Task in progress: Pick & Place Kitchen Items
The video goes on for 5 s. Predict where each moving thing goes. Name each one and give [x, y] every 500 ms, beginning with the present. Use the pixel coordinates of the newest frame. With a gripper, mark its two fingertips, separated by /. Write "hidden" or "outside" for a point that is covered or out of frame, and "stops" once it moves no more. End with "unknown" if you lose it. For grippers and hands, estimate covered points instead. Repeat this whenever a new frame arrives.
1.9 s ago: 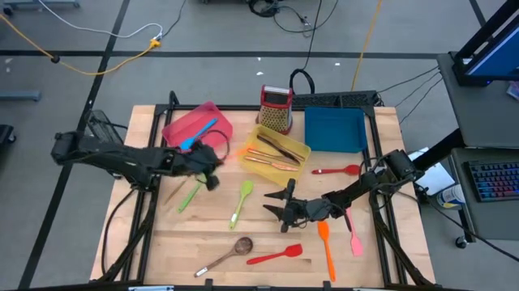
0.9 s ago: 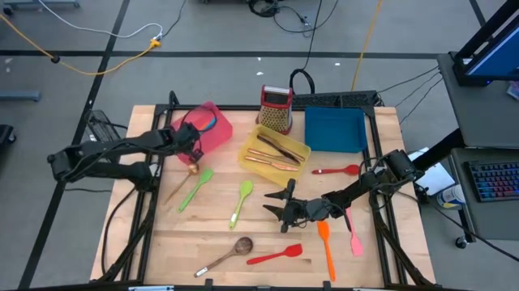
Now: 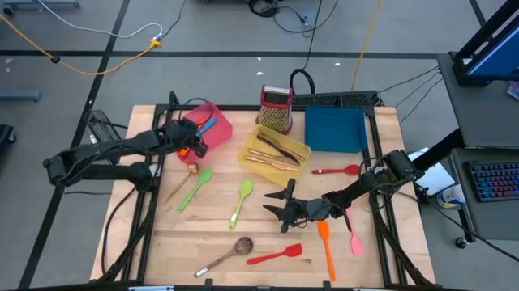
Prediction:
green spatula: [195, 190] [195, 190] [195, 190] [195, 190] [195, 190] [200, 192] [217, 195] [226, 196] [225, 195] [227, 194] [229, 193]
robot's left gripper: [196, 135]/[200, 138] [201, 166]/[202, 168] [191, 192]/[191, 192] [185, 194]/[188, 201] [180, 201]/[182, 205] [187, 201]/[188, 202] [201, 202]/[202, 204] [204, 197]/[205, 199] [213, 199]/[214, 202] [216, 190]/[218, 200] [225, 194]/[226, 197]
robot's right gripper: [263, 205]/[264, 196] [263, 205]/[264, 196] [263, 205]/[264, 196] [263, 205]/[264, 195] [263, 205]/[264, 196] [260, 206]/[261, 196] [259, 208]/[259, 198] [259, 208]/[259, 198] [251, 204]/[251, 195] [247, 201]/[247, 191] [247, 201]/[247, 191]

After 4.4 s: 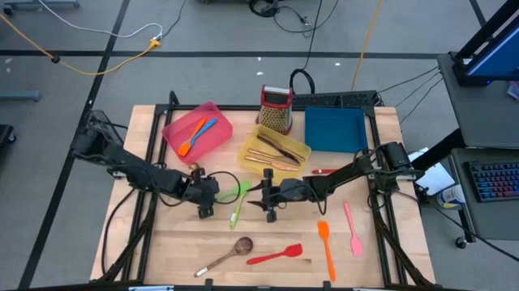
green spatula: [226, 195] [229, 193] [230, 192] [215, 163] [201, 139] [198, 135] [205, 138] stops
robot's left gripper: [214, 189]/[216, 199] [222, 192]/[224, 198] [228, 191]/[229, 192] [212, 165]/[213, 167] [199, 139]/[201, 140] [195, 135]/[197, 136] [202, 133]/[206, 136] [209, 121]/[212, 124] [226, 115]/[228, 118] stops
robot's right gripper: [247, 201]/[247, 191] [247, 201]/[247, 191] [247, 201]/[247, 191] [247, 201]/[247, 191] [247, 201]/[247, 191] [247, 201]/[247, 191] [247, 201]/[247, 191] [250, 205]/[251, 195] [263, 219]/[265, 209] [282, 254]/[284, 247] outside

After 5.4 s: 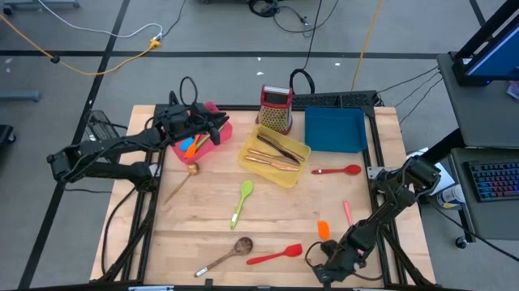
long orange spatula: [327, 249] [327, 249] [326, 249] [318, 246] [306, 239] [293, 229] [279, 211] [267, 196] [260, 190] [259, 188] [260, 184]
robot's left gripper: [226, 114]/[229, 117] [226, 117]/[228, 120] [226, 117]/[228, 120] [226, 117]/[228, 120] [236, 140]/[236, 144] [239, 159]/[239, 164] [242, 175]/[241, 180] [245, 184]/[244, 189] [245, 180]/[244, 185] [244, 179]/[244, 183] [245, 179]/[245, 180]
robot's right gripper: [332, 284]/[339, 282] [331, 274]/[338, 271] [326, 267]/[330, 263] [320, 251]/[324, 248] [313, 241]/[314, 240] [297, 228]/[297, 228] [280, 212]/[280, 211] [271, 198]/[271, 197] [266, 192]/[266, 191] [262, 189]/[263, 188] [262, 188]/[263, 186]

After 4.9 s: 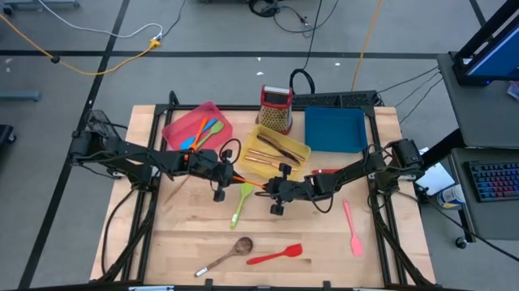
long orange spatula: [259, 186] [260, 179] [245, 162] [219, 151] [199, 143] [200, 144] [199, 143] stops
robot's left gripper: [244, 180]/[244, 181] [245, 176]/[245, 177] [231, 161]/[231, 162] [197, 134]/[198, 134] [190, 138]/[191, 139] [205, 146]/[205, 147] [199, 146]/[203, 150] [198, 145]/[202, 149] [200, 142]/[204, 146] [200, 142]/[205, 146] [213, 135]/[217, 139]
robot's right gripper: [262, 188]/[263, 186] [263, 183]/[265, 176] [265, 179]/[269, 168] [265, 180]/[269, 170] [265, 180]/[269, 170] [265, 181]/[269, 170] [266, 181]/[270, 170] [271, 187]/[275, 177] [288, 211]/[292, 201] [315, 222]/[321, 215] [335, 224]/[343, 217]

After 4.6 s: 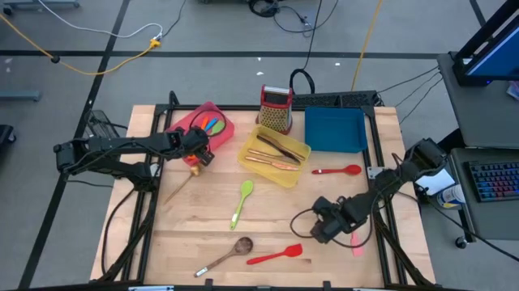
pink spatula: [353, 230] [353, 230] [352, 229] [352, 228] [351, 227] [343, 226] [335, 225] [328, 224] [328, 226] [324, 222] [309, 207]
robot's left gripper: [200, 142]/[205, 146] [219, 134]/[223, 138] [227, 131]/[231, 136] [226, 132]/[230, 137] [235, 145]/[237, 150] [241, 155]/[242, 162] [241, 159]/[242, 165] stops
robot's right gripper: [320, 224]/[327, 217] [340, 221]/[348, 215] [345, 211]/[354, 207] [344, 204]/[348, 202] [339, 203]/[341, 202] [324, 209]/[325, 207] [314, 211]/[315, 209] [313, 217]/[314, 215] [315, 218]/[316, 215] [307, 214]/[308, 213] [281, 196]/[281, 195]

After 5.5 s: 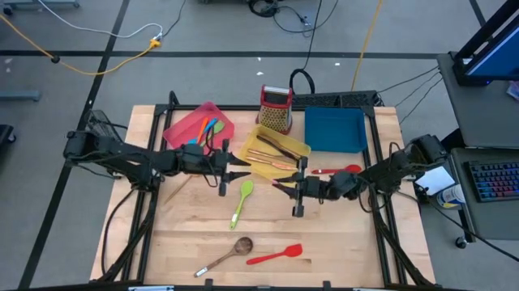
pink spatula: [294, 190] [289, 173] [289, 173] [288, 174] [287, 175] [283, 174] [265, 158] [234, 137] [219, 132] [209, 130] [199, 129]
robot's left gripper: [251, 165]/[251, 173] [269, 170]/[269, 178] [285, 175]/[284, 183] [285, 176]/[285, 178] [285, 175]/[285, 176] [283, 169]/[283, 170] [261, 150]/[261, 152] [235, 131]/[235, 132] [215, 116]/[216, 117] [195, 123]/[196, 123] [194, 125]/[195, 126]
robot's right gripper: [272, 182]/[273, 180] [272, 167]/[272, 165] [271, 168]/[271, 166] [270, 168]/[271, 166] [269, 171]/[270, 165] [271, 169]/[277, 158] [274, 173]/[280, 161] [283, 172]/[288, 161] stops

